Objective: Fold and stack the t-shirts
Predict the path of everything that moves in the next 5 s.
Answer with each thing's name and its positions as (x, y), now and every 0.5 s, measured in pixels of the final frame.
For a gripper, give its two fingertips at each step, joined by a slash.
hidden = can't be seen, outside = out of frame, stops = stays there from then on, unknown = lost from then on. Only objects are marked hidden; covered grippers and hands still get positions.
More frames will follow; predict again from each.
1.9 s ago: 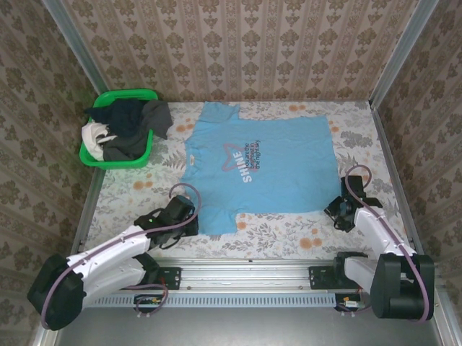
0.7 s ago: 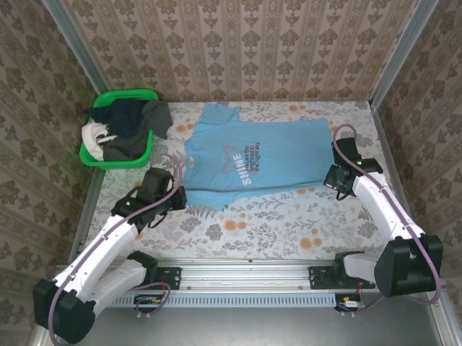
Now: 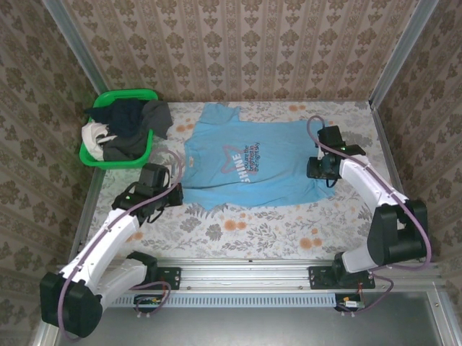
robot's left gripper: (179, 192)/(179, 192) (180, 195)/(180, 195) (179, 195)/(179, 195) (177, 196)/(178, 196) (175, 181)/(175, 181) (180, 172)/(180, 172) (191, 156)/(191, 156) (182, 164)/(183, 164) (182, 183)/(182, 183) (196, 146)/(196, 146) (197, 148)/(197, 148)
robot's right gripper: (312, 172)/(323, 172) (315, 191)/(325, 193) (319, 190)/(324, 189) (332, 181)/(332, 181) (348, 182)/(348, 182) (338, 175)/(339, 175) (338, 166)/(339, 166) (345, 166)/(345, 166) (340, 181)/(341, 182) (339, 178)/(340, 178) (338, 173)/(339, 173)

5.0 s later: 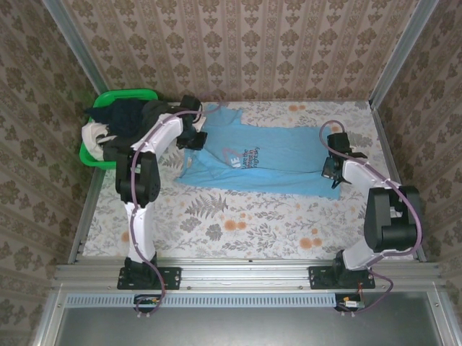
light blue printed t-shirt: (258, 156) (258, 156) (260, 156) (255, 164) stops
robot's left gripper: (197, 148)/(197, 148) (184, 155)/(195, 157) (188, 182)/(196, 183) (183, 203)/(189, 203) (205, 175)/(217, 183) (205, 179)/(213, 188) (206, 180)/(218, 190) (211, 187)/(218, 193) (210, 182)/(213, 184) (222, 161)/(223, 162) (214, 143)/(228, 162)
robot's right gripper: (338, 173)/(339, 173) (322, 168)/(332, 171) (322, 181)/(332, 184) (317, 184)/(330, 188) (318, 176)/(333, 180) (322, 178)/(336, 183) (321, 179)/(335, 183) stops

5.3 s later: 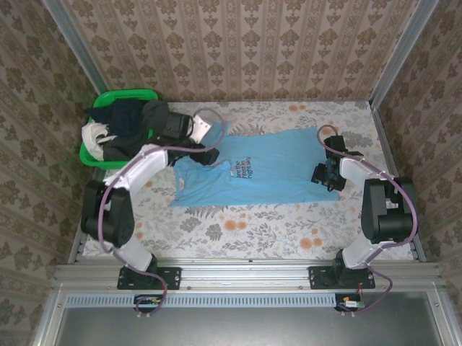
robot's left gripper: (196, 141)/(215, 154) (202, 170)/(217, 174) (201, 154)/(219, 157) (198, 188)/(219, 191) (179, 193)/(200, 188) (164, 178)/(188, 172) (182, 119)/(199, 115) (188, 123)/(202, 120) (192, 123)/(199, 121) (196, 123)/(196, 123) (187, 108)/(188, 108)
robot's right gripper: (317, 180)/(332, 185) (301, 177)/(316, 180) (302, 185)/(317, 189) (300, 186)/(314, 190) (301, 188)/(315, 194) (309, 171)/(323, 179) (310, 140)/(324, 147) (307, 134)/(321, 140) (305, 133)/(312, 137) (307, 136)/(308, 137) (315, 132)/(315, 133)

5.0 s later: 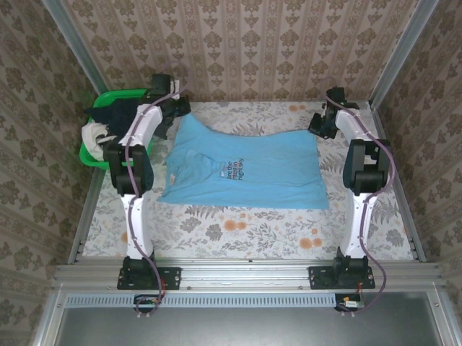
light blue printed t-shirt: (243, 167) (244, 176) (244, 180) (244, 182) (245, 174) (245, 176) (244, 182) stops
robot's left gripper: (188, 109)/(188, 109) (179, 133)/(179, 133) (173, 163)/(174, 163) (174, 175)/(174, 174) (176, 125)/(176, 124) (178, 157)/(178, 157) (177, 178)/(177, 178) (171, 178)/(171, 178) (172, 186)/(172, 186) (167, 184)/(173, 183) (170, 172)/(182, 168)
robot's right gripper: (314, 132)/(314, 133) (320, 147)/(320, 147) (325, 165)/(325, 165) (323, 173)/(323, 173) (326, 138)/(326, 139) (322, 158)/(322, 158) (320, 169)/(321, 170) (323, 170)/(323, 170) (321, 177)/(324, 179) (306, 163)/(312, 166) (298, 177)/(308, 181)

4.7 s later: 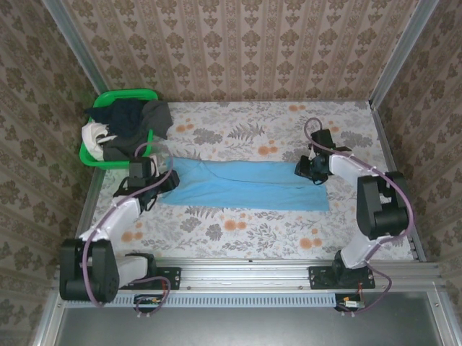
light blue printed t-shirt: (244, 185) (247, 184) (256, 183) (256, 183) (256, 183) (256, 183) (256, 183) (255, 184) (253, 186) (257, 177) (262, 172)
robot's left gripper: (161, 181)/(174, 176) (173, 175)/(186, 172) (181, 170)/(196, 169) (205, 165)/(217, 170) (210, 165)/(210, 165) (215, 193)/(218, 194) (194, 181)/(208, 179) (190, 197)/(198, 195) (190, 178)/(203, 177) (200, 158)/(209, 156) (220, 126)/(239, 126)
robot's right gripper: (298, 172)/(304, 174) (297, 173)/(311, 179) (302, 166)/(317, 174) (303, 168)/(319, 177) (303, 169)/(320, 177) (302, 171)/(319, 179) (293, 170)/(310, 177) (288, 172)/(307, 178) (292, 161)/(311, 166) (309, 159)/(326, 166) (306, 178)/(325, 184)

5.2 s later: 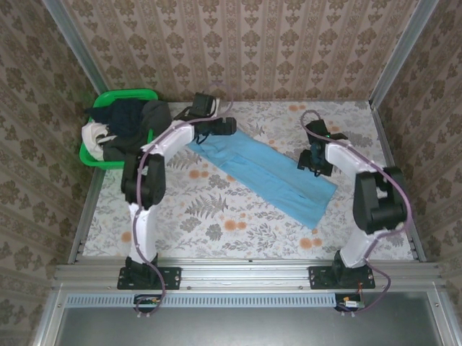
light blue printed t-shirt: (263, 172) (260, 173) (256, 174) (253, 175) (253, 175) (253, 175) (254, 177) stops
robot's left gripper: (211, 127)/(232, 127) (226, 135)/(240, 134) (241, 120)/(258, 119) (213, 130)/(233, 130) (233, 211)/(248, 214) (234, 209)/(234, 209) (228, 213)/(239, 215) (236, 220)/(236, 220) (227, 225)/(240, 227) (231, 242)/(244, 244) (236, 241)/(241, 241)
robot's right gripper: (305, 167)/(321, 171) (298, 189)/(316, 192) (260, 213)/(279, 214) (281, 202)/(298, 203) (288, 215)/(302, 216) (297, 216)/(298, 216) (298, 220)/(300, 220) (294, 221)/(296, 222) (287, 230)/(291, 230) (291, 231)/(294, 231) (294, 232)/(298, 232)

